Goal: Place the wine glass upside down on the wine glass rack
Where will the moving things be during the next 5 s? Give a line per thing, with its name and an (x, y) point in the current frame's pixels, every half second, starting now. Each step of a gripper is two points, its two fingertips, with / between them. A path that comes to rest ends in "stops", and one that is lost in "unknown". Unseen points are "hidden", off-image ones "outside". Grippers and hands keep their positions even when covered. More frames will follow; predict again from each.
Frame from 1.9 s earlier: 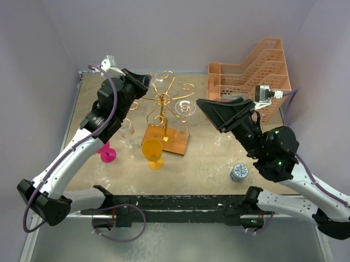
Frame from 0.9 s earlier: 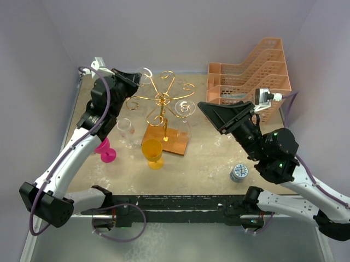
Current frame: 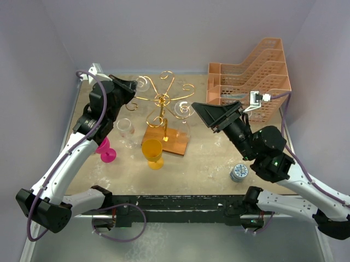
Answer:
yellow plastic wine glass: (153, 153) (153, 153) (153, 153) (153, 153) (153, 153) (153, 153) (153, 153) (153, 153) (152, 154) (149, 156) (132, 142)
robot's left gripper: (134, 83)/(135, 82) (132, 85)/(133, 84) (121, 86)/(128, 80) (104, 95)/(114, 91) (98, 101)/(108, 96) (80, 100)/(91, 94) (80, 102)/(92, 96) (80, 104)/(92, 98) (80, 104)/(92, 98) (79, 103)/(91, 97) (76, 101)/(87, 95)
robot's right gripper: (194, 103)/(197, 105) (197, 102)/(200, 106) (195, 105)/(203, 107) (174, 124)/(183, 112) (135, 173)/(145, 159) (138, 167)/(151, 157) (137, 167)/(147, 159) (132, 164)/(146, 155) (135, 157)/(143, 151) (140, 158)/(140, 157) (128, 148)/(128, 148)

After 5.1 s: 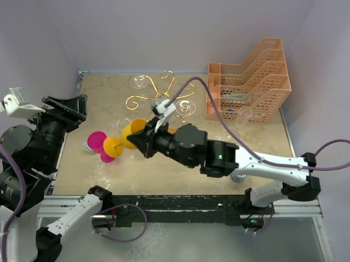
yellow plastic wine glass: (126, 137) (134, 115) (144, 101) (140, 99) (133, 95) (129, 90) (125, 90) (121, 95) (121, 105) (129, 125) (133, 136)
robot's left gripper: (74, 101)/(84, 95) (71, 95)/(79, 91) (109, 91)/(113, 87) (111, 86)/(112, 80) (112, 88)/(111, 81) (113, 85)/(113, 77) (109, 72)/(108, 71) (104, 71)/(104, 70) (116, 82)/(116, 82) (138, 113)/(138, 113) (144, 126)/(144, 127)
robot's right gripper: (128, 135)/(128, 135) (148, 110)/(148, 110) (160, 98)/(160, 98) (154, 98)/(154, 98) (146, 94)/(146, 94) (143, 89)/(143, 89) (138, 99)/(138, 99) (147, 110)/(153, 111) (172, 110)/(178, 112) (160, 122)/(165, 121) (150, 124)/(154, 126)

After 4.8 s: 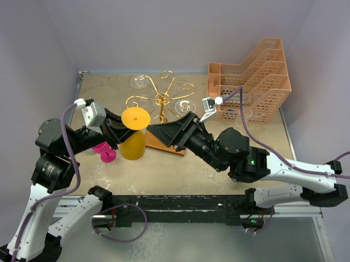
yellow plastic wine glass: (133, 134) (133, 140) (139, 136) (151, 146) (168, 137) (166, 126) (164, 117) (159, 117) (153, 121) (156, 124) (161, 128)
robot's left gripper: (143, 123)/(143, 124) (144, 131)/(144, 132) (138, 129)/(142, 139) (126, 128)/(133, 136) (114, 110)/(123, 113) (110, 108)/(119, 109) (110, 108)/(118, 109) (109, 107)/(117, 108) stops
robot's right gripper: (149, 125)/(155, 127) (144, 126)/(148, 127) (145, 129)/(145, 130) (155, 134)/(155, 134) (173, 124)/(173, 124) (172, 112)/(172, 112) (166, 105)/(166, 105) (158, 105)/(158, 105) (152, 111)/(152, 111) (157, 114)/(157, 114) (162, 116)/(162, 116)

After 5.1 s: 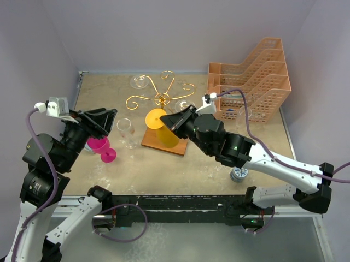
clear champagne flute: (240, 123) (240, 123) (240, 123) hidden (240, 123) (240, 123) (240, 123) (238, 122) (235, 120) (239, 111) (247, 98)
robot's left gripper: (106, 108)/(115, 109) (105, 108)/(114, 109) (105, 109)/(114, 110) (106, 109)/(115, 110) (106, 109)/(115, 110) (103, 111)/(113, 111) (102, 110)/(112, 111) (100, 109)/(110, 110) (99, 108)/(109, 109) (101, 104)/(109, 105) (117, 91)/(121, 91)
robot's right gripper: (162, 116)/(163, 117) (162, 113)/(169, 119) (183, 113)/(192, 118) (203, 82)/(218, 90) (240, 87)/(252, 95) (240, 97)/(248, 102) (240, 106)/(243, 108) (240, 105)/(242, 107) (244, 108)/(244, 108) (254, 103)/(254, 103) (267, 97)/(267, 97)

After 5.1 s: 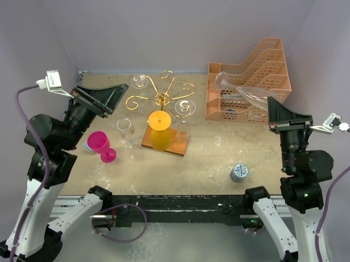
clear champagne flute: (249, 94) (243, 91) (239, 88) (237, 88) (235, 90) (232, 89) (225, 89) (217, 95) (218, 107) (220, 110) (220, 110)
robot's left gripper: (123, 86)/(126, 84) (144, 70)/(143, 65) (203, 97)/(206, 93) (214, 90)/(219, 83) (210, 75)/(212, 71) (207, 67)/(207, 67) (201, 58)/(202, 58) (214, 68)/(215, 68) (225, 85)/(226, 86) (228, 89)/(229, 89) (231, 91)/(232, 92)
robot's right gripper: (270, 96)/(270, 96) (268, 98)/(268, 98) (264, 90)/(264, 90) (265, 91)/(265, 91) (268, 98)/(268, 98) (264, 102)/(263, 102) (245, 111)/(252, 109) (230, 105)/(243, 92) (221, 109)/(230, 96) (217, 103)/(220, 97) (215, 102)/(216, 100)

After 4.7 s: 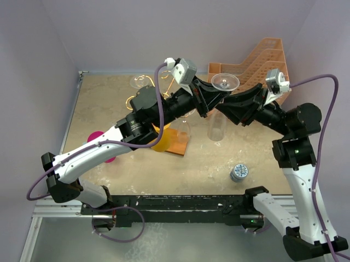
clear champagne flute: (220, 109) (221, 110) (223, 102) (217, 92) (201, 89) (194, 95) (188, 97) (184, 96) (181, 97) (179, 100) (180, 102)
robot's left gripper: (230, 90)/(230, 91) (231, 90)/(232, 92) (198, 93)/(206, 99) (129, 102)/(137, 104) (103, 116)/(112, 115) (110, 118)/(119, 117) stops
robot's right gripper: (216, 102)/(218, 97) (216, 100)/(216, 100) (220, 91)/(220, 91) (213, 82)/(214, 82) (197, 81)/(197, 81) (192, 90)/(193, 90) (187, 93)/(187, 93) (183, 92)/(184, 92) (181, 94)/(181, 94) (180, 97)/(180, 96) (180, 98)/(180, 98)

